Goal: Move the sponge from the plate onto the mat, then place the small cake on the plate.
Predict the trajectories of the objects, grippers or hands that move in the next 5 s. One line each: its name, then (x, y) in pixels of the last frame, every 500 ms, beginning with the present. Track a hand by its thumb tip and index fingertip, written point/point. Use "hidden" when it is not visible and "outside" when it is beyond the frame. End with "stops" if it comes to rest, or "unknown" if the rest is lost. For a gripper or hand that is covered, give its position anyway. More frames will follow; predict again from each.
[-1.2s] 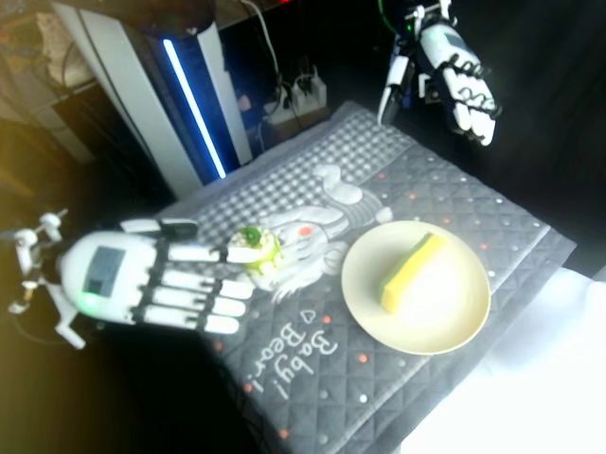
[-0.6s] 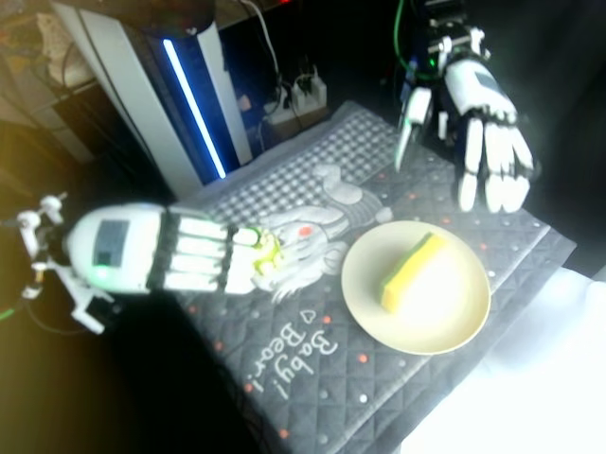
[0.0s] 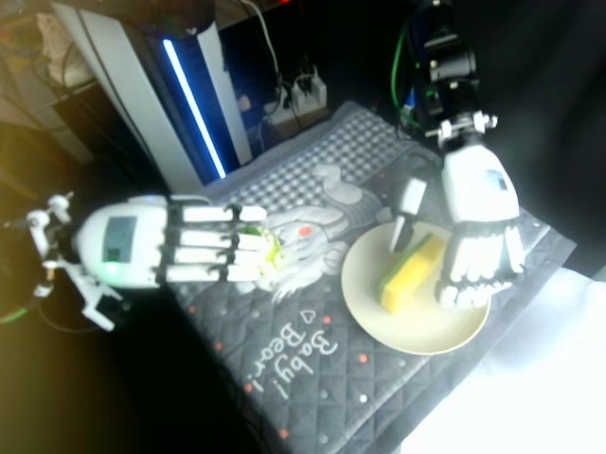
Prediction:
yellow and green sponge: (413, 272) (397, 226) (375, 170) (352, 168) (355, 166) (357, 174) stops
small green and white cake: (257, 250) (257, 250) (257, 250) (257, 250) hidden hidden hidden (269, 270) (276, 268) (283, 270) (283, 280)
left robot hand: (209, 205)/(266, 214) (211, 205)/(266, 218) (218, 206)/(272, 225) (232, 213)/(287, 232) (243, 221)/(296, 232) (252, 229)/(296, 234) (254, 230)/(293, 233) (250, 228)/(298, 233) (252, 235)/(309, 236) (256, 250)/(309, 251) (261, 263)/(306, 265)
right robot hand: (394, 251)/(445, 303) (404, 198)/(425, 234) (381, 136)/(398, 170) (353, 142)/(374, 171) (342, 136)/(387, 167) (334, 128)/(398, 161) (331, 120)/(404, 139) (331, 120)/(405, 142) stops

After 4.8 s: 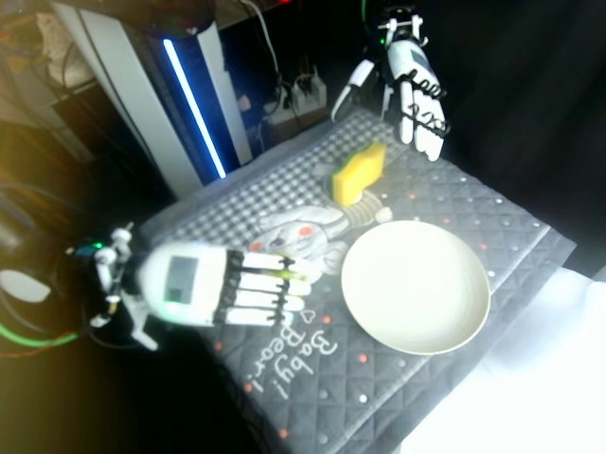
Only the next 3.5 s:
left robot hand: (259, 263)/(312, 268) (262, 264)/(298, 262) (309, 246)/(342, 248) (419, 240)/(456, 238) (402, 257)/(437, 255) (365, 243)/(428, 231) (327, 228)/(419, 207) (305, 219)/(414, 193)
right robot hand: (333, 121)/(406, 144) (333, 122)/(406, 144) (333, 123)/(404, 145) (335, 126)/(407, 150) (330, 127)/(398, 151) (332, 123)/(404, 143) (333, 119)/(410, 135) (333, 117)/(414, 131)

